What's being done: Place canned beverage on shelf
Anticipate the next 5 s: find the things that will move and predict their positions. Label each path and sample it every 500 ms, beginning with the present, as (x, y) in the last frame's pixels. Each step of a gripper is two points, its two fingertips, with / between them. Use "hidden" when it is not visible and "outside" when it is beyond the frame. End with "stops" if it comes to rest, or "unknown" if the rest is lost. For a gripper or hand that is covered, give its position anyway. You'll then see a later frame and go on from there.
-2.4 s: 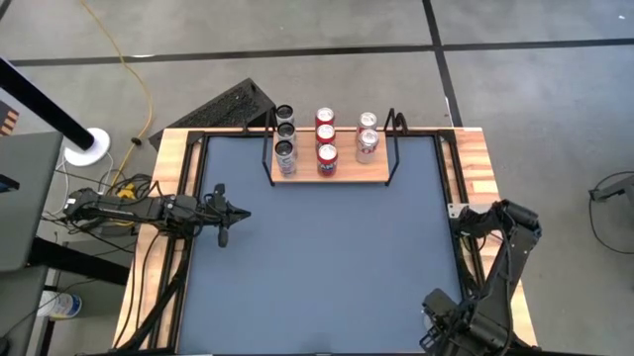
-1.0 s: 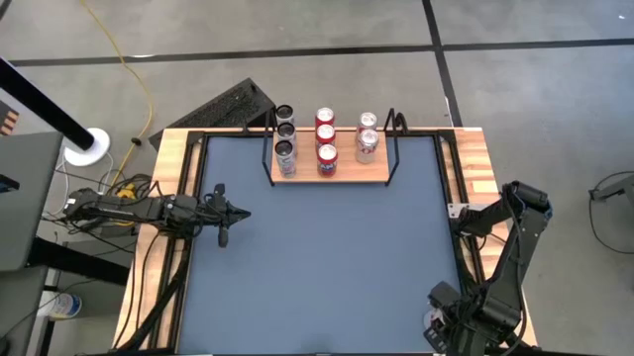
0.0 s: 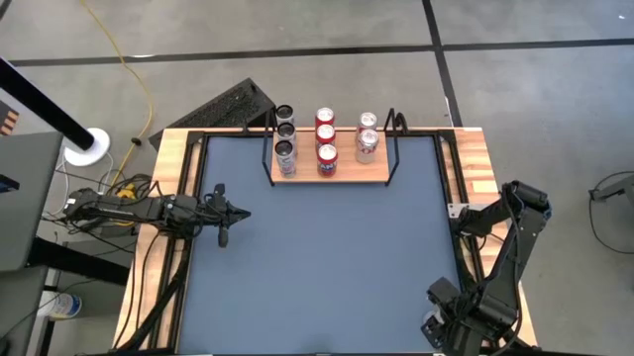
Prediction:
silver Diet Coke can: (437, 321) (437, 321) (437, 321) (437, 321) (435, 320) (427, 313) (415, 304) (401, 289) (385, 270) (371, 238) (363, 211)
robot's right gripper: (436, 326)/(458, 310) (439, 326)/(463, 311) (439, 329)/(461, 313) (435, 330)/(458, 315) (433, 334)/(454, 319) (436, 330)/(450, 314) (424, 315)/(436, 298) (408, 301)/(418, 283) (397, 284)/(402, 265) (385, 253)/(388, 234) (374, 222)/(375, 204)

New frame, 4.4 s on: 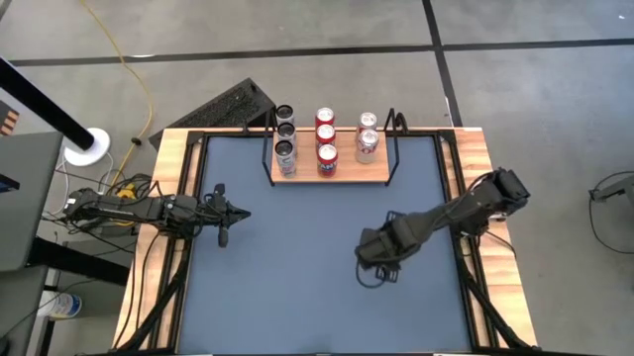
silver Diet Coke can: (372, 244) (364, 211) stops
robot's right gripper: (386, 258)/(390, 239) (377, 230)/(378, 211) (375, 217)/(375, 200) (368, 221)/(366, 204) (366, 219)/(363, 202) (366, 222)/(366, 200) (376, 222)/(374, 199) (391, 218)/(391, 193) (395, 226)/(399, 202) (378, 225)/(387, 203) (373, 235)/(380, 211)

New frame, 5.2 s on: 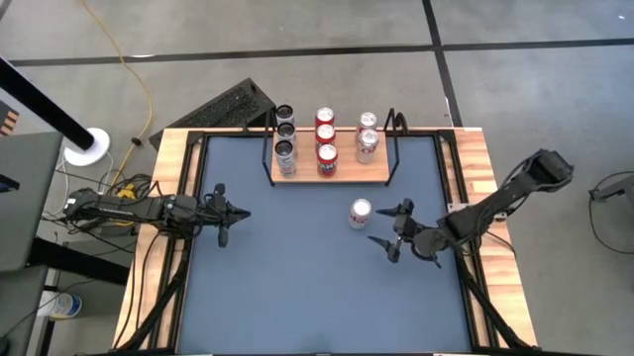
silver Diet Coke can: (360, 214) (360, 214) (360, 214) (360, 214) (360, 214) (362, 208) (363, 203) (364, 193) (364, 176) (365, 169) (364, 168)
robot's right gripper: (369, 236)/(377, 212) (365, 229)/(376, 206) (360, 224)/(371, 202) (355, 220)/(365, 198) (353, 217)/(361, 195) (346, 218)/(353, 198) (352, 214)/(357, 198) (355, 193)/(358, 177) (355, 177)/(359, 161) (353, 169)/(359, 154) (352, 166)/(359, 151)

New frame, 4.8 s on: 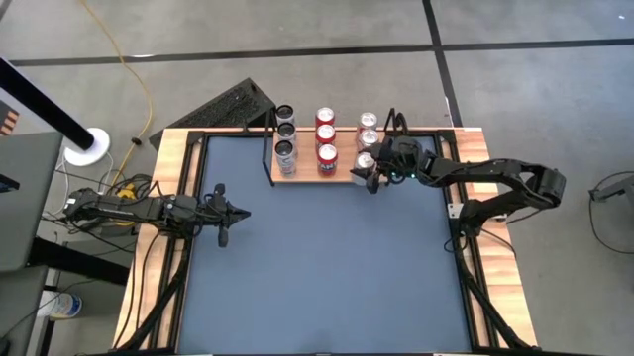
robot's right gripper: (352, 167)/(359, 153) (352, 164)/(359, 150) (353, 165)/(360, 149) (353, 164)/(361, 148) (351, 163)/(361, 146) (349, 157)/(359, 138) (347, 173)/(353, 154) (350, 169)/(350, 169) (346, 164)/(346, 164) (358, 165)/(358, 165) (366, 167)/(366, 167)

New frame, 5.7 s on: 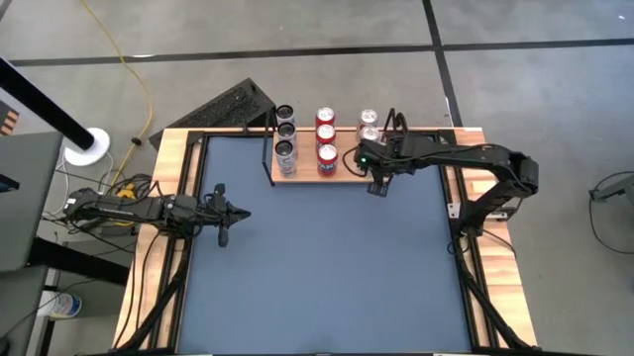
robot's right gripper: (376, 165)/(376, 165) (382, 159)/(382, 159) (387, 154)/(387, 154) (384, 144)/(384, 144) (381, 147)/(381, 147) (379, 146)/(379, 146) (368, 177)/(368, 177) (360, 171)/(360, 171) (363, 167)/(363, 167) (369, 166)/(369, 166) (379, 163)/(379, 163)

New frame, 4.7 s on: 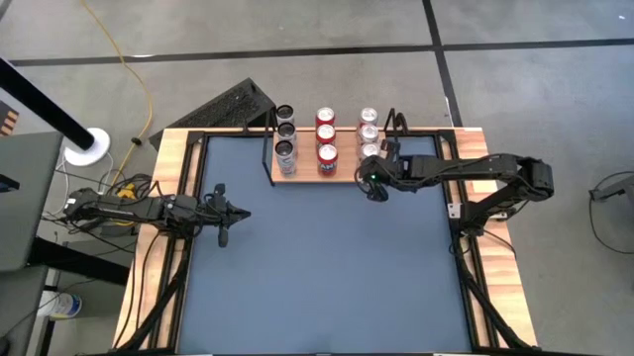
robot's right gripper: (372, 165)/(372, 165) (384, 166)/(384, 166) (384, 159)/(384, 159) (379, 161)/(379, 161) (369, 170)/(369, 170) (372, 211)/(372, 211) (376, 225)/(376, 225) (387, 249)/(387, 249) (392, 233)/(392, 233) (391, 229)/(391, 229) (391, 236)/(391, 236)

